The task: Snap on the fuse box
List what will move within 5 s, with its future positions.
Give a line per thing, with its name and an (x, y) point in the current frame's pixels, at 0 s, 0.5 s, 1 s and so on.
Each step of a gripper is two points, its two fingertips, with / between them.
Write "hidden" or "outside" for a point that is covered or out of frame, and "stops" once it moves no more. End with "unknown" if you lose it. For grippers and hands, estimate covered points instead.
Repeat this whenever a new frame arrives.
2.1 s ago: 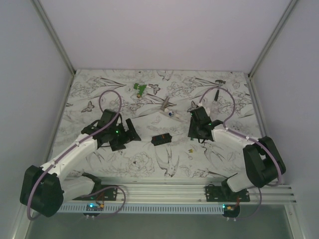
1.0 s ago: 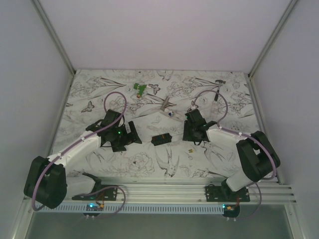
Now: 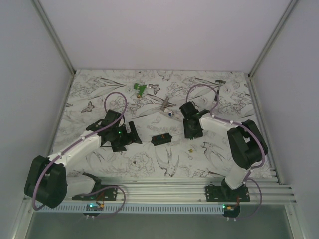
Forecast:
small green fuse: (191, 138) (191, 139) (187, 136) (170, 129) (163, 127) (161, 126) (160, 127) (161, 130) (165, 133) (165, 134) (167, 131)
robot's left gripper: (126, 149)/(141, 142) (128, 149)/(143, 143) (140, 144)/(154, 141) (153, 134)/(161, 133) (159, 127)/(164, 127) (161, 127)/(162, 127) (158, 127)/(158, 127) (162, 134)/(162, 134) (165, 136)/(165, 137) (166, 138)/(166, 138) (162, 131)/(164, 134)
robot's right gripper: (188, 138)/(195, 137) (189, 137)/(193, 137) (185, 134)/(188, 134) (169, 125)/(172, 126) (163, 124)/(165, 125) (160, 123)/(163, 124) (160, 123)/(166, 124) (166, 128)/(170, 121) (166, 136)/(167, 129) (166, 135)/(166, 133) (167, 130)/(167, 130)

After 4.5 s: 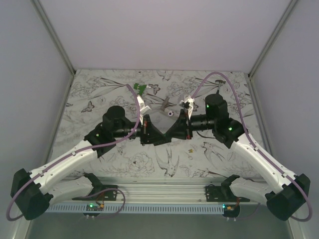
small green fuse: (164, 134) (167, 130) (169, 128) hidden hidden hidden hidden hidden hidden hidden hidden
robot's left gripper: (166, 138)/(166, 138) (161, 130)/(164, 133) (148, 137)/(156, 137) (146, 137)/(156, 135) (147, 138)/(156, 136) (149, 139)/(156, 137) (150, 140)/(156, 139) (152, 141)/(157, 139) stops
robot's right gripper: (166, 135)/(166, 134) (167, 130)/(167, 130) (169, 129)/(169, 129) (167, 132)/(167, 132) (165, 134)/(165, 134) stops

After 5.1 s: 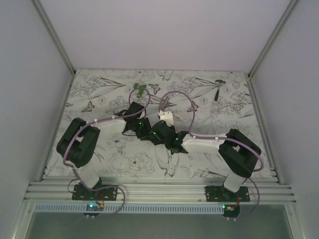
black fuse box: (161, 139) (161, 139) (161, 139) (161, 139) (161, 140) (160, 144) stops
robot's left gripper: (153, 140)/(156, 138) (153, 140)/(156, 138) (153, 140)/(156, 138) (153, 139)/(156, 138) (153, 139)/(155, 138) (151, 144)/(154, 143) stops
robot's right gripper: (166, 135)/(166, 135) (166, 136)/(166, 136) (167, 136)/(167, 135) (166, 136)/(167, 136) (166, 136)/(166, 135) (166, 143)/(170, 141) (166, 141)/(169, 140) (165, 141)/(167, 140) (164, 141)/(164, 141) stops

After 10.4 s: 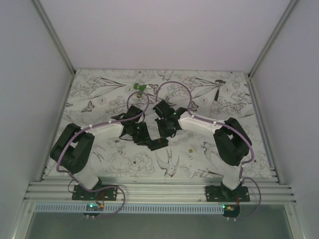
robot's left gripper: (149, 145)/(152, 144) (149, 144)/(153, 142) (148, 142)/(154, 140) (149, 144)/(154, 142) (150, 145)/(154, 143) (149, 145)/(153, 143) (141, 145)/(149, 142) (135, 147)/(146, 143) (133, 149)/(146, 145) stops
robot's right gripper: (163, 139)/(163, 139) (162, 138)/(165, 137) (161, 142)/(163, 141) (161, 143)/(162, 143) (161, 143)/(161, 143) (160, 143)/(160, 143) (163, 141)/(170, 138) (189, 154)/(199, 152) (189, 149)/(198, 148) (189, 149)/(198, 148) (189, 154)/(197, 153)

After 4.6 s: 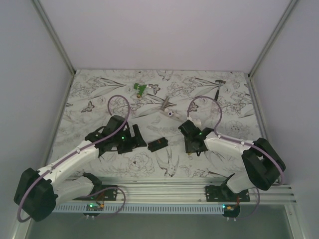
small yellow fuse: (190, 153) (187, 157) (187, 158) hidden hidden hidden hidden hidden hidden hidden (175, 148)
robot's left gripper: (132, 149)/(146, 144) (131, 150)/(145, 145) (131, 150)/(145, 145) (131, 150)/(145, 145) (131, 150)/(145, 145) (131, 150)/(145, 144) (130, 150)/(144, 144) (124, 150)/(139, 144) (122, 151)/(137, 143) (124, 151)/(139, 144) (130, 149)/(144, 144)
robot's right gripper: (190, 150)/(199, 149) (188, 155)/(197, 154) (182, 156)/(193, 154) (180, 161)/(190, 159) (173, 162)/(183, 160) (164, 156)/(174, 153) (167, 152)/(176, 146) (172, 151)/(176, 145) (172, 151)/(174, 147) (172, 149)/(174, 147) (172, 143)/(175, 141)

